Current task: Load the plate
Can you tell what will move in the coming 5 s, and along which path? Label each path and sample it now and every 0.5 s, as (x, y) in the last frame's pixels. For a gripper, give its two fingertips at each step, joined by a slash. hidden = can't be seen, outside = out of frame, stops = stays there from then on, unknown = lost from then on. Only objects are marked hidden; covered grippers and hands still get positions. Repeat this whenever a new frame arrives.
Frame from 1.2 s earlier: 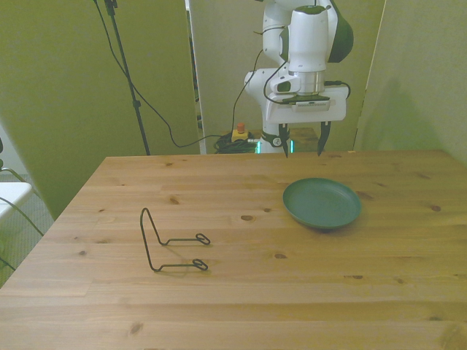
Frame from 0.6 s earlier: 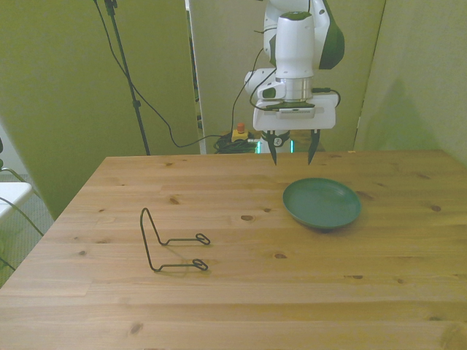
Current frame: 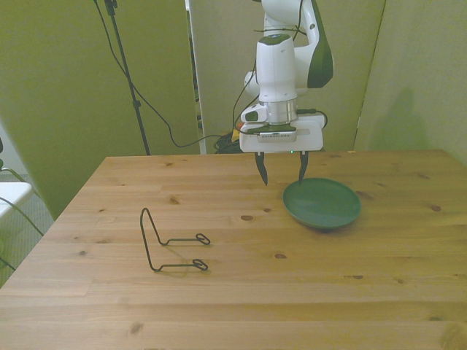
green plate: (322, 203) (322, 203) (322, 203) (323, 203) (326, 204) (327, 203) (322, 199) (316, 185) (282, 173) (218, 180) (174, 190)
robot gripper: (266, 185)/(300, 184) (273, 196)/(306, 195) (282, 201)/(314, 198) (285, 201)/(304, 199) (287, 201)/(293, 201) (287, 201)/(290, 201) (283, 190)/(285, 190) (281, 168)/(283, 168) (248, 148)/(251, 149) (188, 146)/(190, 147) (144, 153)/(147, 155)

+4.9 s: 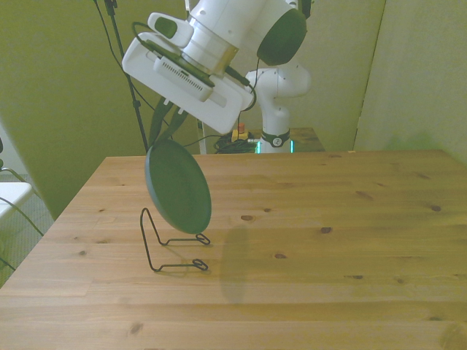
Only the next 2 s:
green plate: (178, 187) (159, 204) (160, 214) (163, 219) (163, 220)
robot gripper: (148, 150)/(151, 152) (129, 167)/(132, 168) (132, 178)/(135, 179) (136, 184)/(139, 186) (136, 185)/(139, 187)

